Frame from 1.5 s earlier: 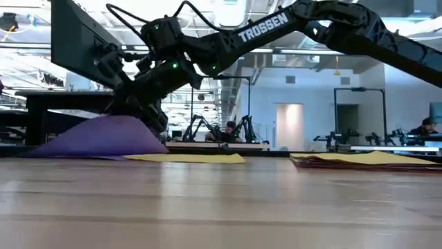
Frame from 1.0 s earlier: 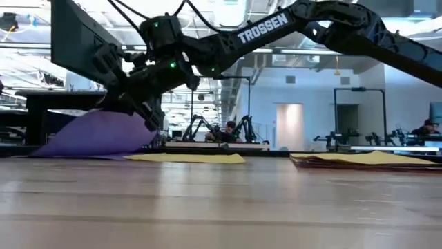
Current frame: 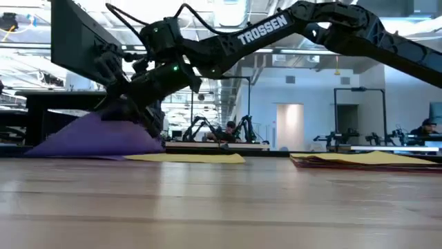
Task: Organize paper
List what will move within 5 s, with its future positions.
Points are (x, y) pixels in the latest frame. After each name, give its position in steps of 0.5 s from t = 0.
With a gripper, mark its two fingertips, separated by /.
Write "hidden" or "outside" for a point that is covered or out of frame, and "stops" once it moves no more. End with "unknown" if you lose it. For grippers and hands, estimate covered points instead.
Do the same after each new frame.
purple paper sheet: (97, 138) (96, 146) (95, 154) stops
left gripper: outside outside outside outside (189, 70)/(192, 68) (202, 79)/(206, 77) (222, 85)/(228, 81) (269, 93)/(279, 85) (303, 158)/(325, 142) (312, 164)/(337, 151) (319, 164)/(322, 160)
right gripper: (93, 110)/(101, 120) (114, 76)/(123, 88) (136, 42)/(146, 57) (244, 40)/(254, 49) (307, 53)/(316, 62) (301, 89)/(306, 105) (310, 111)/(315, 133) (367, 82)/(382, 104) outside outside outside

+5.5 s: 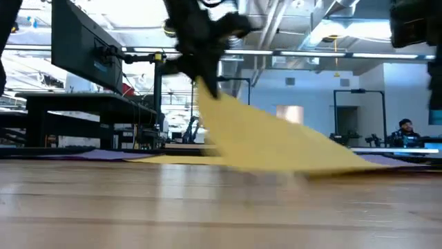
yellow paper sheet: (271, 140) (211, 139) (189, 125) (184, 126) (191, 141) (176, 142) (178, 142) (180, 143) (190, 150) (192, 153) (195, 156)
left gripper: (215, 98)/(218, 97) (186, 100)/(189, 98) (173, 75)/(175, 73) (173, 75)/(175, 73) (166, 87)/(169, 85) (146, 101)/(148, 99) (148, 99)/(151, 97) (151, 104)/(154, 101) (155, 126)/(160, 123) (155, 129)/(160, 125) (149, 125)/(157, 120)
right gripper: (428, 107)/(439, 111) (327, 90)/(343, 107) (298, 113)/(314, 130) (263, 160)/(274, 167) (247, 140)/(253, 143) (262, 125)/(270, 130) (252, 151)/(256, 155) (240, 149)/(244, 151) (253, 141)/(258, 143) (259, 150)/(263, 153) (252, 134)/(257, 138)

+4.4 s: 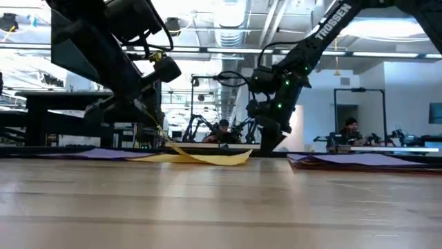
yellow paper sheet: (192, 152) (194, 155) (197, 158) (198, 159) (197, 159) (195, 158) (194, 158) (192, 158) (197, 158) (204, 158) (199, 158)
left gripper: (156, 129)/(161, 126) (150, 126)/(157, 121) (144, 122)/(154, 116) (133, 107)/(148, 94) (124, 93)/(144, 76) (125, 93)/(143, 78) (127, 93)/(141, 82) (129, 93)/(139, 86) stops
right gripper: (260, 153)/(264, 156) (253, 137)/(258, 141) (246, 121)/(251, 126) (216, 139)/(221, 143) (180, 162)/(185, 165) (182, 160)/(186, 162) (216, 156)/(221, 158) (251, 153)/(255, 154) (261, 149)/(265, 150) (266, 145)/(269, 146) (258, 149)/(261, 150)

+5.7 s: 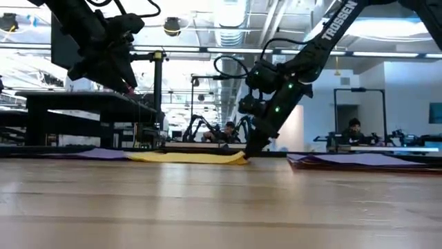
left gripper: (128, 93)/(137, 87) (128, 93)/(137, 87) (128, 93)/(137, 87) (127, 94)/(137, 87) (123, 97)/(132, 90) (121, 112)/(129, 106) (123, 136)/(129, 132) (124, 160)/(129, 157) (126, 159)/(131, 156) (144, 94)/(148, 91) (162, 69)/(168, 62)
right gripper: (243, 157)/(246, 159) (249, 158)/(252, 160) (251, 153)/(254, 154) (245, 154)/(248, 156) (253, 146)/(257, 148) (261, 147)/(264, 148) (257, 154)/(261, 155) (254, 160)/(258, 163) (253, 161)/(258, 163) (246, 124)/(253, 129) (283, 97)/(291, 105)

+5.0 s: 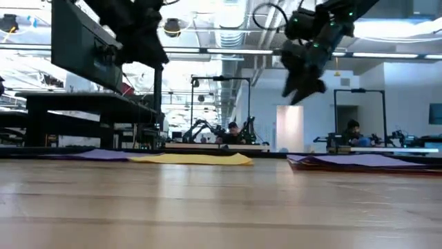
purple paper sheet: (359, 160) (359, 160) (359, 160) (350, 161) (345, 161) (345, 161) (345, 161) (345, 161) (345, 161) (345, 161) (330, 156)
left gripper: (162, 69)/(168, 62) (173, 115)/(178, 107) (184, 108)/(188, 99) (201, 86)/(206, 73) (221, 92)/(228, 77) (250, 127)/(260, 112) (268, 139)/(279, 126) (263, 150)/(276, 138) (268, 164)/(284, 150) (276, 168)/(289, 157) (265, 152)/(273, 145)
right gripper: (283, 97)/(291, 105) (314, 127)/(329, 140) (318, 156)/(336, 160) (329, 112)/(342, 123) (348, 92)/(358, 106) (383, 102)/(393, 115) (410, 105)/(420, 119) (416, 105)/(425, 119) (413, 106)/(423, 120) (413, 108)/(422, 120) (411, 108)/(421, 120)

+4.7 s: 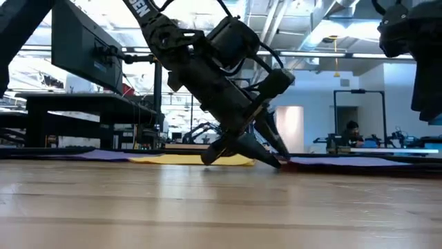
purple paper sheet: (345, 161) (320, 153) (279, 142) (159, 138) (132, 139) (126, 136) (138, 138) (131, 135) (113, 135) stops
left gripper: (280, 167)/(289, 158) (255, 142)/(261, 136) (217, 108)/(221, 105) (143, 94)/(148, 92) (129, 92)/(134, 89) (118, 83)/(123, 78) (104, 90)/(109, 87) (95, 84)/(100, 82) (77, 74)/(83, 72) (70, 81)/(75, 79) (68, 88)/(73, 86)
right gripper: (413, 109)/(423, 121) (409, 108)/(419, 120) (406, 106)/(417, 119) (364, 81)/(375, 101) (288, 123)/(298, 138) (231, 149)/(236, 155) (240, 125)/(244, 129) (228, 152)/(237, 157) (183, 141)/(193, 144) (191, 127)/(198, 133) (204, 121)/(210, 128)

